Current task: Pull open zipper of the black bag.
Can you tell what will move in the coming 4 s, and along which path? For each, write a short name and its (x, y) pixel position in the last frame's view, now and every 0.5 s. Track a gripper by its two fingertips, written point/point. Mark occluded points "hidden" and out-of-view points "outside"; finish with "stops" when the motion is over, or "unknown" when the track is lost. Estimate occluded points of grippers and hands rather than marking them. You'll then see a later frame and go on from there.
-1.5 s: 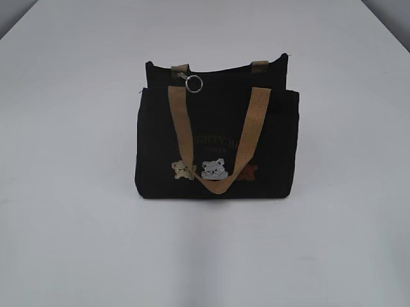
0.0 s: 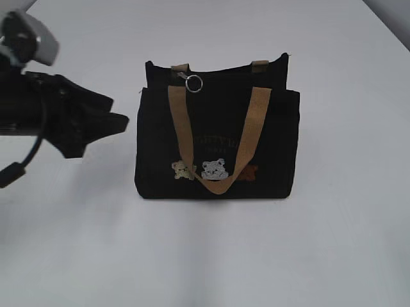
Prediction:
metal zipper pull with ring: (192, 82) (192, 84) hidden (288, 78) (274, 80) stops
robot's left gripper: (110, 103)/(122, 121) (169, 121)/(170, 123) (170, 120)/(172, 123) (170, 120)/(172, 123) (83, 150)/(98, 153) outside outside stops
robot's right gripper: outside (357, 127)/(378, 106) (183, 86)/(195, 71) (305, 86)/(310, 85) (395, 130)/outside outside stops

